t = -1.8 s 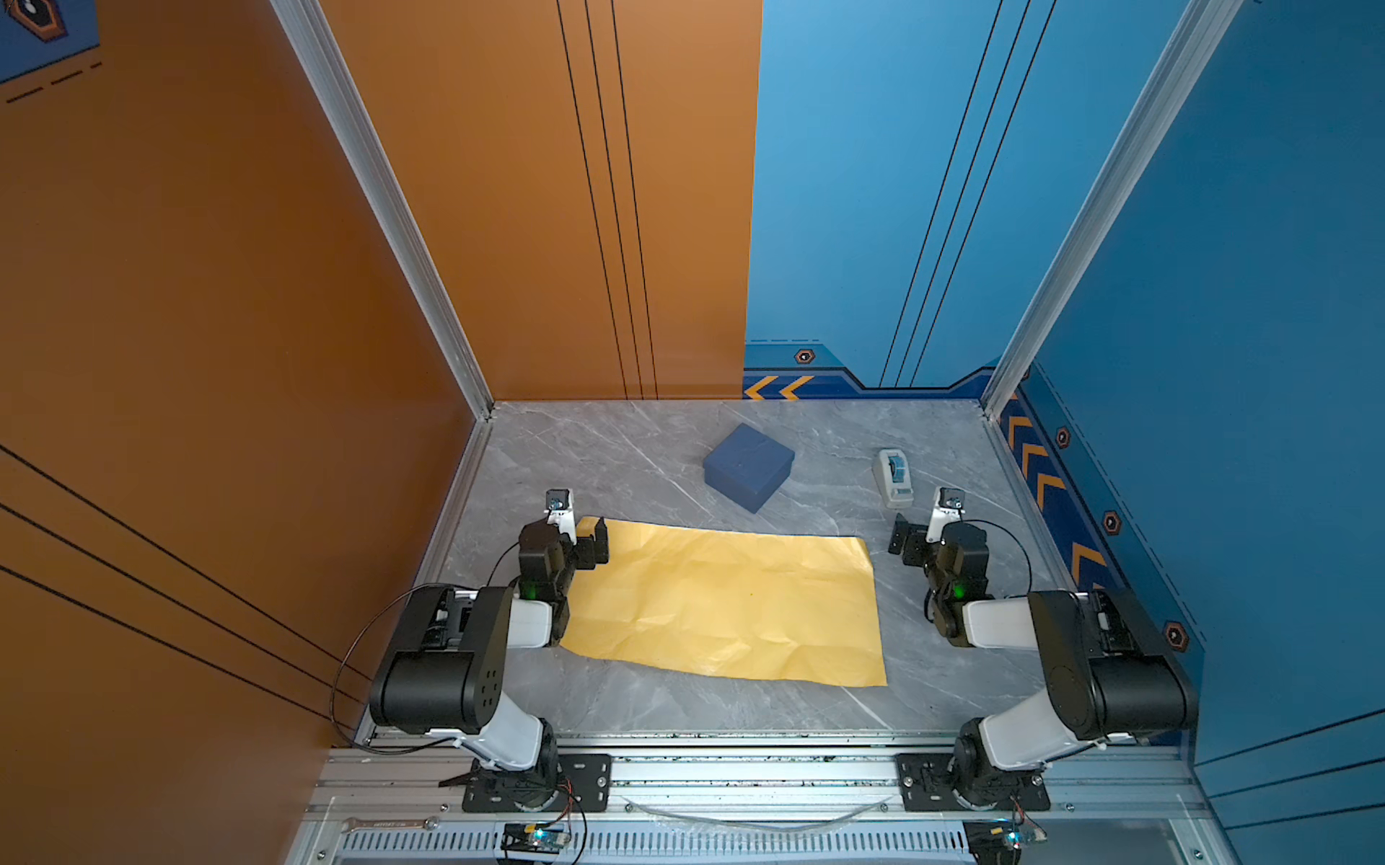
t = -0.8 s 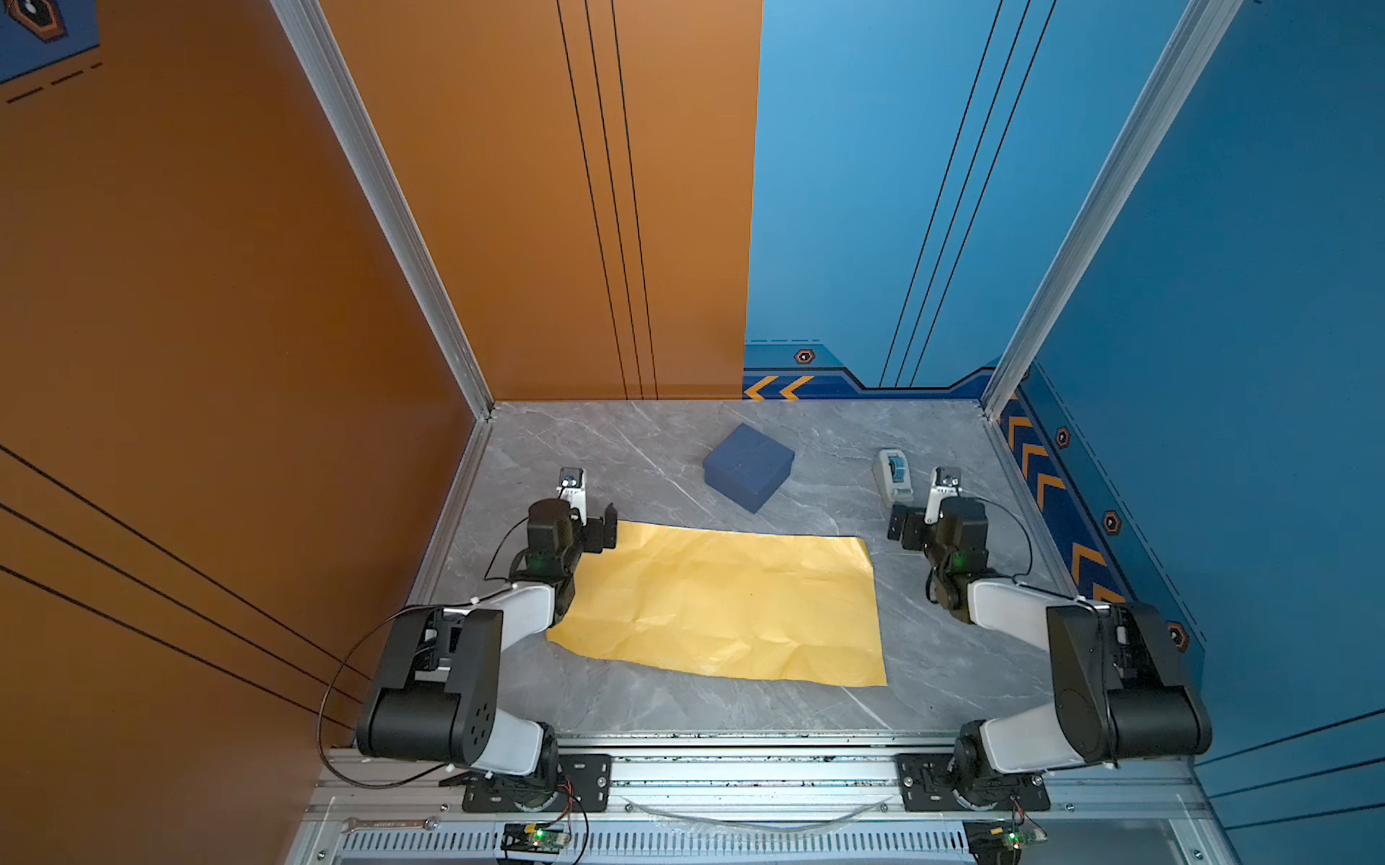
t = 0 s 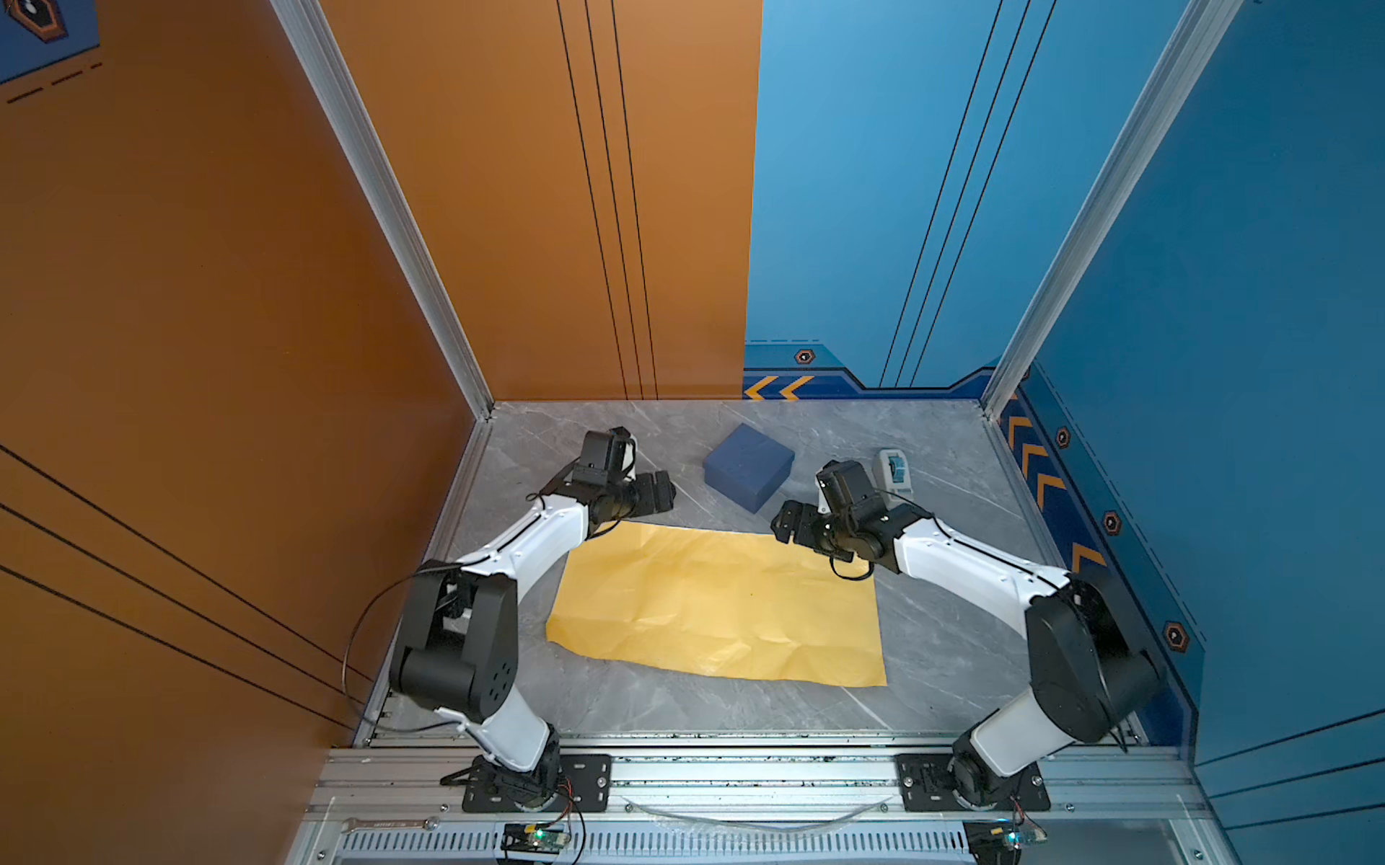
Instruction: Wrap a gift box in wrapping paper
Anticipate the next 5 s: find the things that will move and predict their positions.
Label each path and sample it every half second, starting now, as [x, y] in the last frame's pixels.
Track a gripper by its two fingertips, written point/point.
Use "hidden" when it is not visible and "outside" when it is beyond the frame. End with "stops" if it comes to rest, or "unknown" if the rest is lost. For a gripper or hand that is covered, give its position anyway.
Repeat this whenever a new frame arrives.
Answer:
dark blue gift box: [749, 465] [749, 465] [749, 465] [743, 470] [737, 474] [734, 481] [736, 498] [741, 506] [744, 513] [748, 526] [752, 538]
robot's left gripper: [631, 498]/[673, 490] [675, 456]/[710, 447] [712, 455]/[743, 448] [714, 464]/[743, 457] [705, 469]/[735, 461] [705, 474]/[733, 466] [708, 483]/[736, 476] [700, 475]/[733, 472] [729, 468]/[757, 468] [746, 476]/[767, 480] [748, 490]/[764, 497]
robot's right gripper: [773, 523]/[815, 537] [757, 473]/[788, 497] [751, 468]/[778, 490] [747, 470]/[769, 489] [734, 474]/[759, 492] [727, 483]/[754, 501] [722, 507]/[751, 524] [749, 520]/[779, 541] [790, 540]/[801, 549] [798, 550]/[799, 551] [799, 548]/[799, 548]

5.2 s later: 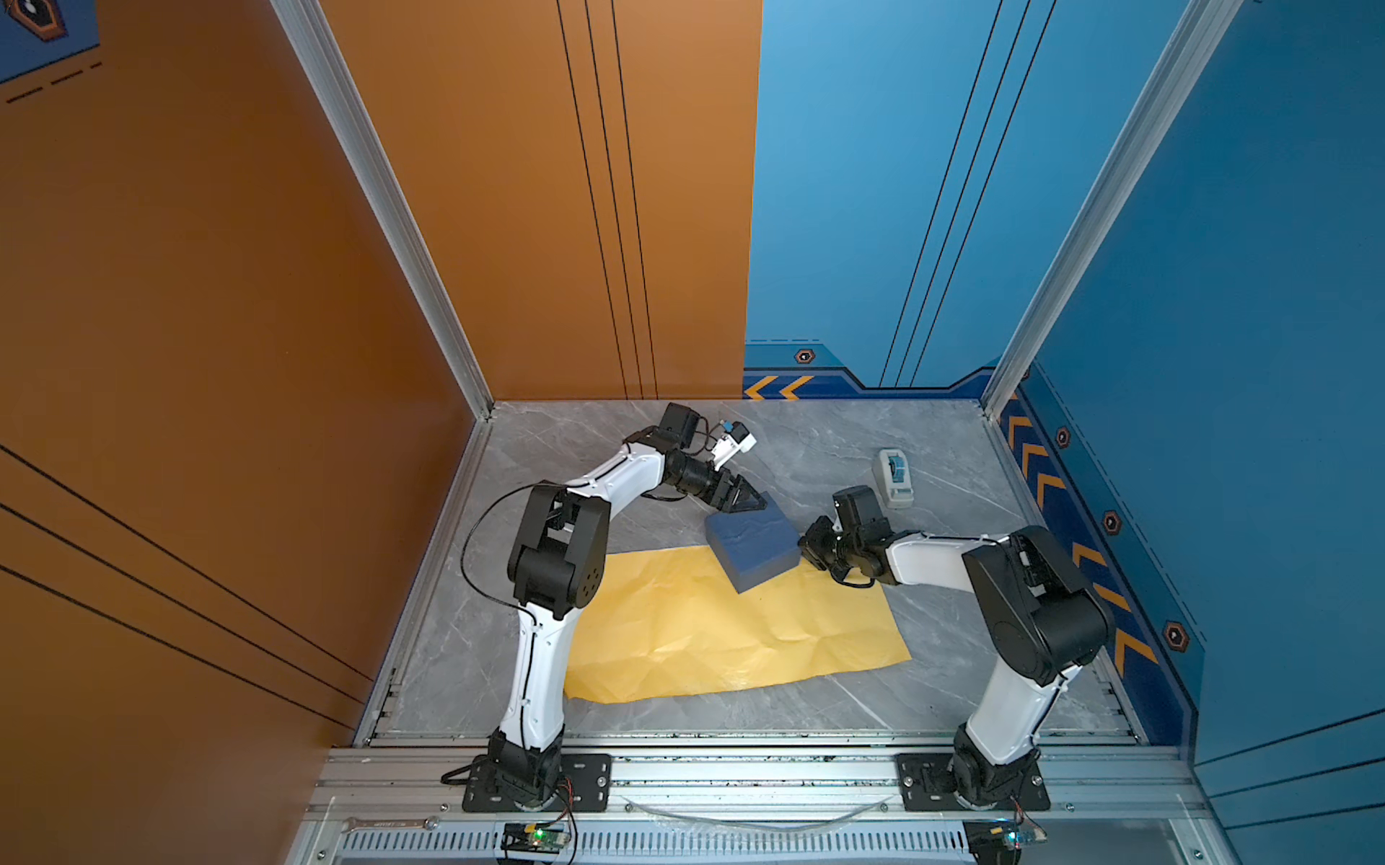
dark blue gift box: [753, 543] [752, 554] [757, 574] [764, 580] [764, 580] [764, 578] [764, 576] [764, 571] [777, 558] stops
yellow and orange wrapping paper: [727, 618] [727, 618] [730, 618] [731, 618] [733, 615] [735, 609] [736, 604] [736, 599] [748, 586] stops
robot's left gripper: [750, 497]/[765, 506] [743, 507]/[758, 521] [728, 539]/[744, 552] [665, 567]/[693, 567] [628, 617]/[661, 606] [633, 598]/[665, 588] [628, 596]/[661, 586] [617, 590]/[651, 580] [637, 549]/[667, 541] [652, 583]/[677, 575] [652, 581]/[677, 573]
robot's right gripper: [798, 547]/[799, 548] [798, 547]/[798, 548] [798, 547]/[799, 548] [808, 523]/[828, 541] [882, 573]/[910, 594] [849, 571]/[869, 589] [851, 561]/[867, 577] [875, 562]/[876, 563] [883, 523]/[904, 538] [809, 508]/[844, 513] [775, 530]/[809, 532]

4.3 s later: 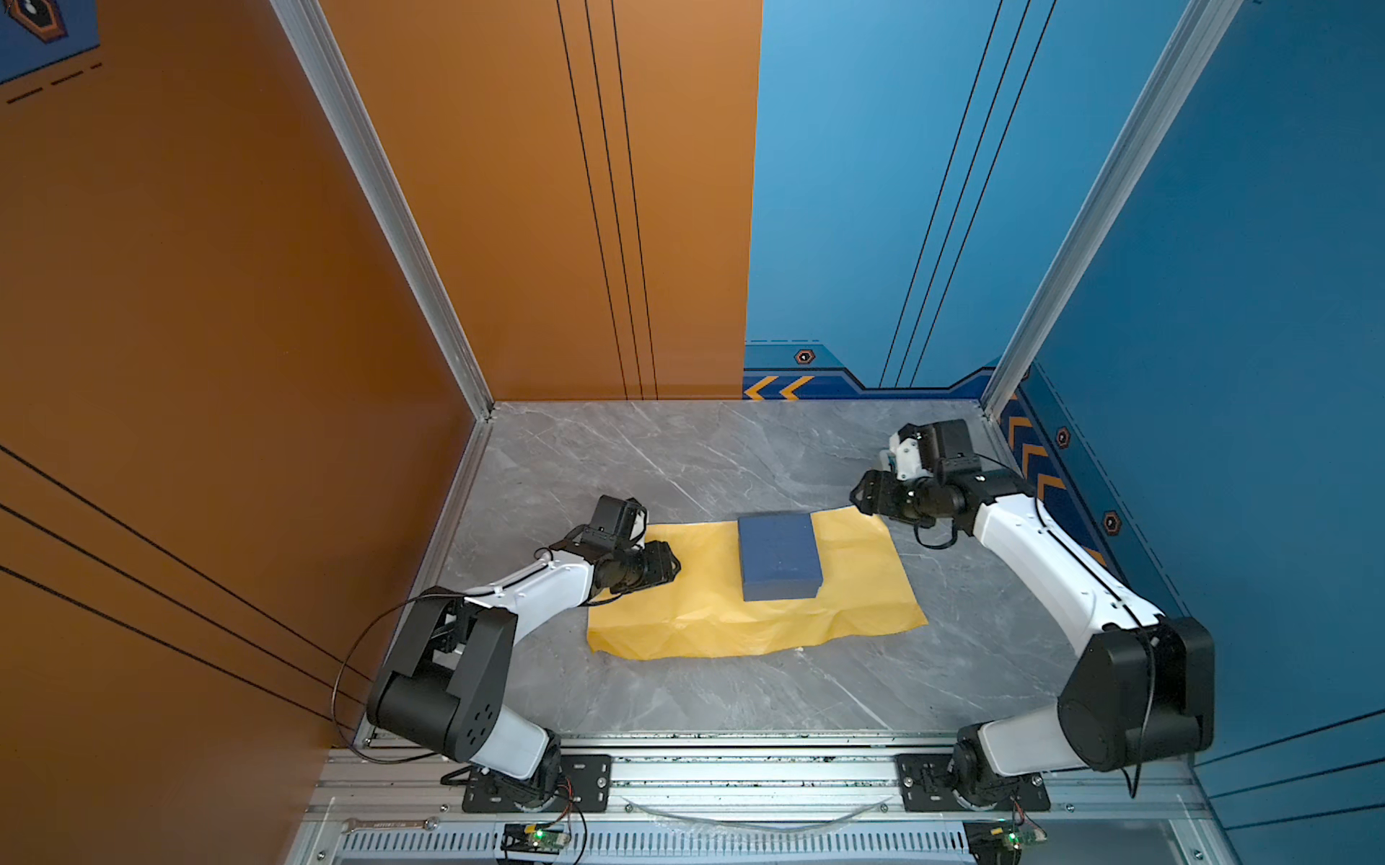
dark blue gift box: [779, 556] [777, 556] [777, 556] [777, 556] [777, 556] [771, 556] [764, 557] [762, 558] [762, 558] [759, 564] [753, 569]
robot's left gripper: [653, 573]/[678, 566] [652, 581]/[677, 574] [660, 569]/[683, 563] [699, 554]/[715, 551] [701, 550]/[717, 548] [710, 547]/[724, 544] [708, 546]/[722, 544] [711, 494]/[735, 496] [783, 501]/[800, 513] [810, 521]/[821, 533] [804, 534]/[813, 546]
robot's right gripper: [851, 497]/[887, 506] [777, 525]/[811, 527] [784, 535]/[820, 542] [782, 538]/[816, 548] [780, 536]/[815, 547] [779, 540]/[808, 547] [773, 548]/[796, 551] [811, 524]/[833, 537] [808, 548]/[820, 556] stops

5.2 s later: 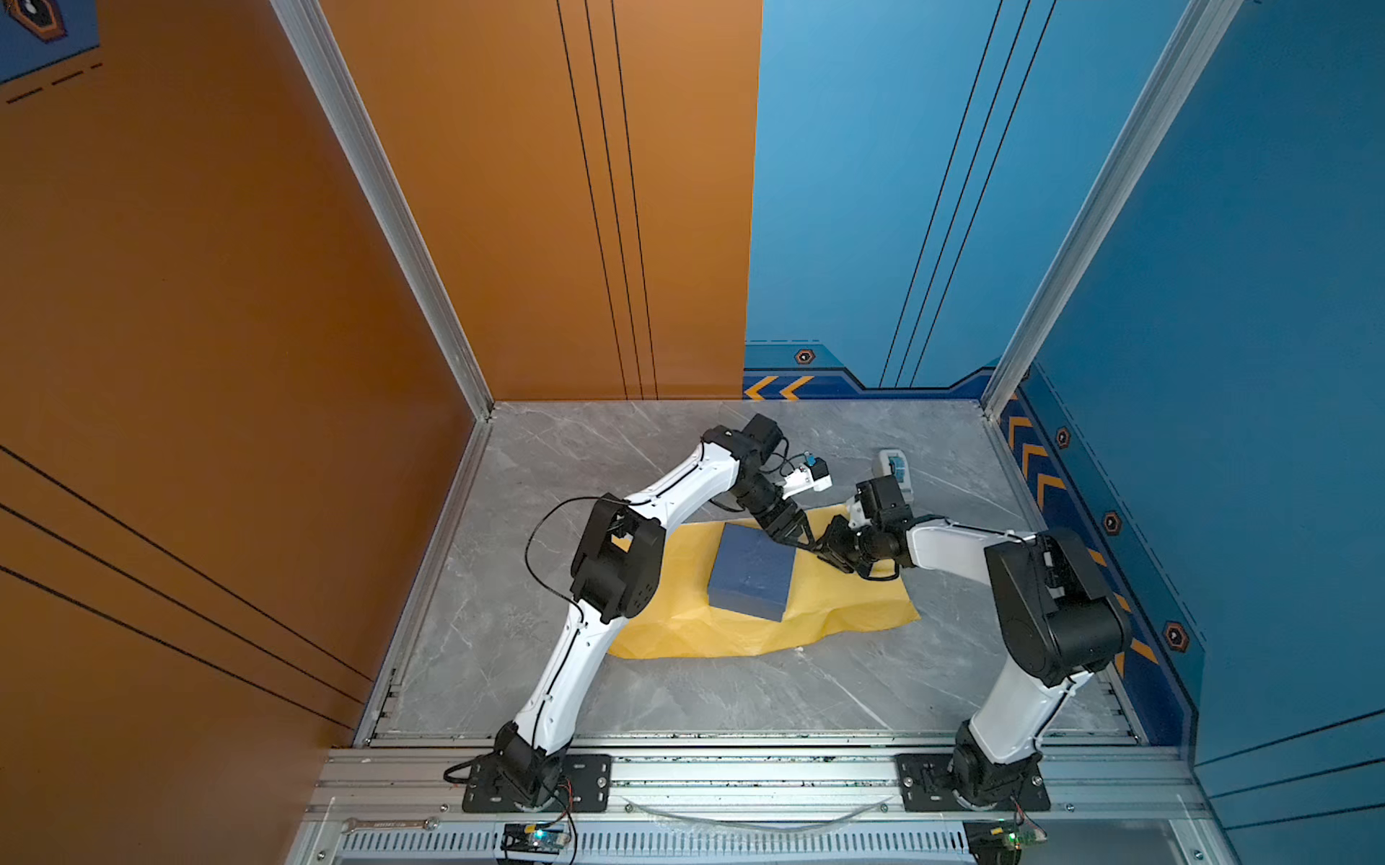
robot's left gripper: [800, 533]/[811, 546] [757, 509]/[774, 520] [743, 527]/[759, 536] [726, 539]/[743, 546] [662, 538]/[687, 537] [640, 587]/[664, 579] stops
robot's right gripper: [812, 549]/[820, 555] [811, 548]/[820, 555] [811, 548]/[820, 555] [808, 544]/[822, 555] [786, 544]/[816, 557] [764, 568]/[794, 578] [762, 567]/[790, 576] [758, 563]/[785, 572] [756, 558]/[784, 567] [745, 621]/[774, 614] [722, 643]/[747, 638]

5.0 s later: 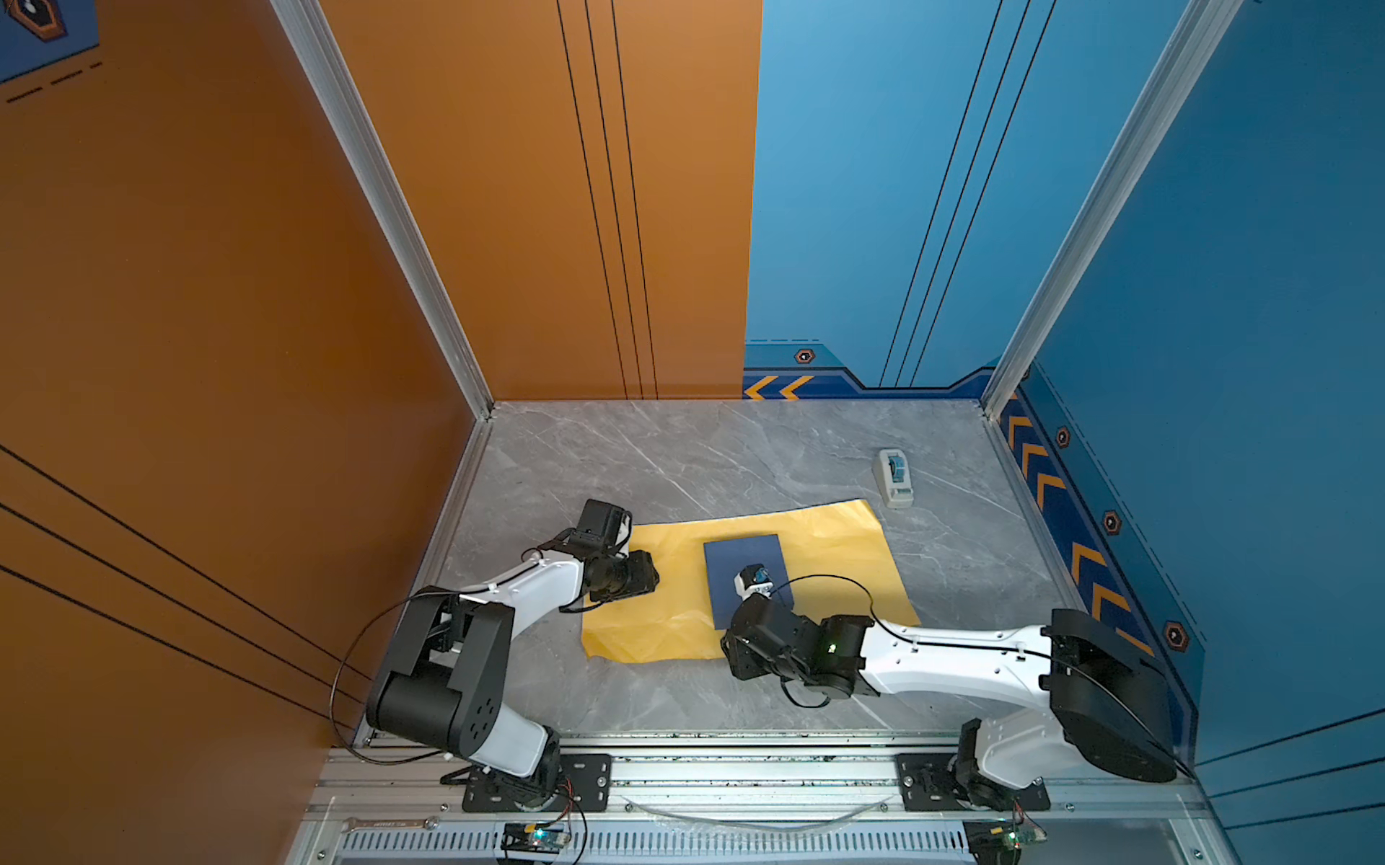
robot's right gripper: [722, 643]/[747, 638] [722, 627]/[745, 624] [724, 620]/[747, 617] [723, 619]/[746, 616] [717, 618]/[747, 614] [756, 565]/[790, 571] [755, 582]/[787, 588] [752, 578]/[787, 584] [748, 553]/[781, 560] [747, 554]/[780, 559] [722, 564]/[742, 560]

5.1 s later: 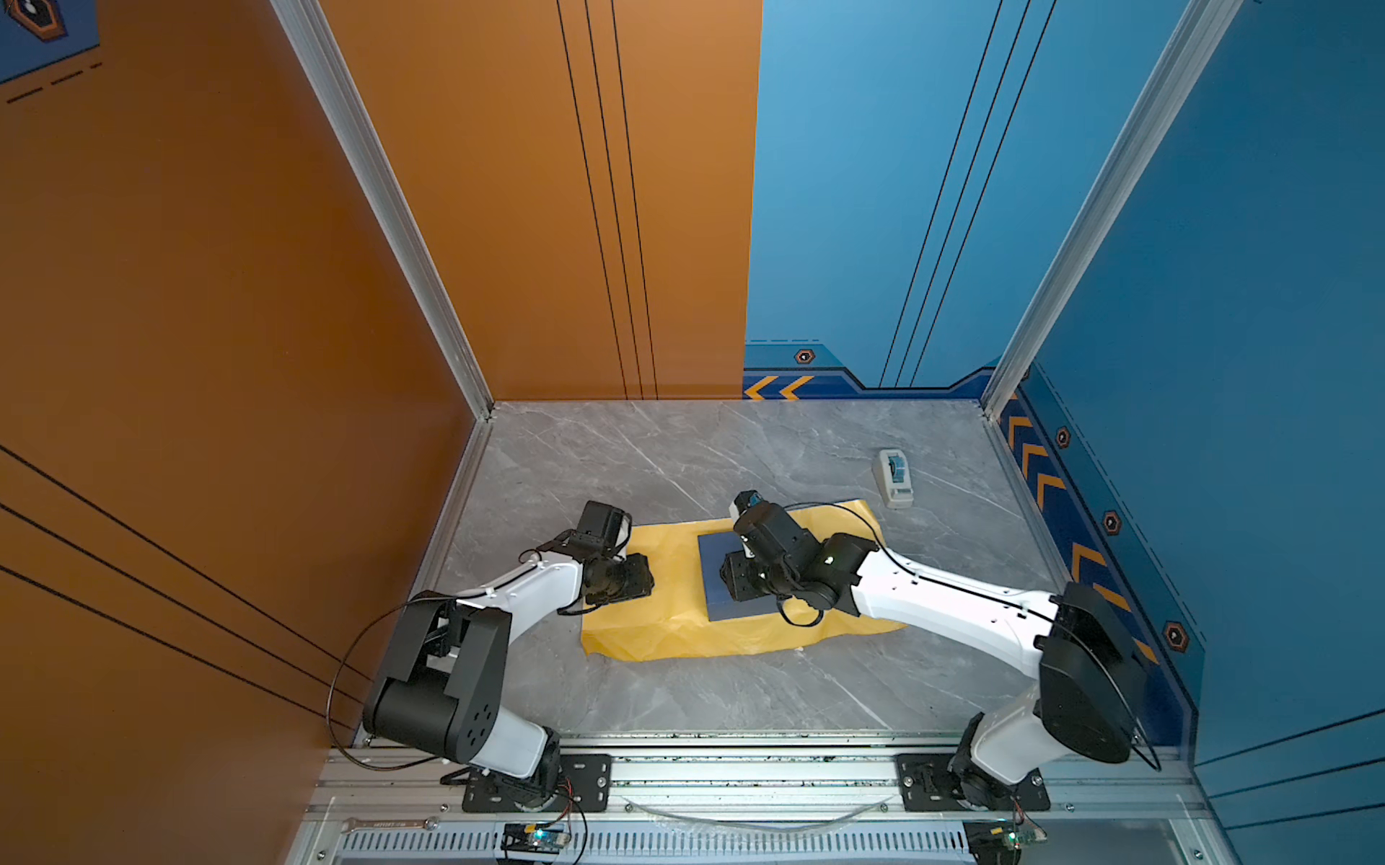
dark blue gift box: [740, 573] [740, 573] [740, 573] [740, 573] [740, 573] [751, 569] [764, 564] [777, 559] stops
robot's left gripper: [626, 589]/[652, 583] [626, 589]/[652, 583] [631, 552]/[660, 547] [632, 562]/[661, 556] [632, 566]/[660, 560] [630, 569]/[658, 563] [633, 563]/[661, 558] [641, 555]/[669, 551] [663, 548]/[689, 543] [690, 543]/[714, 538] [715, 534]/[737, 527]
robot's right gripper: [721, 573]/[740, 569] [719, 586]/[747, 582] [869, 519]/[899, 539] [877, 571]/[904, 597] [860, 551]/[882, 570] [872, 556]/[875, 559] [883, 520]/[884, 520] [847, 520]/[847, 520] [806, 535]/[807, 535] [770, 554]/[772, 554] [744, 557]/[765, 561]

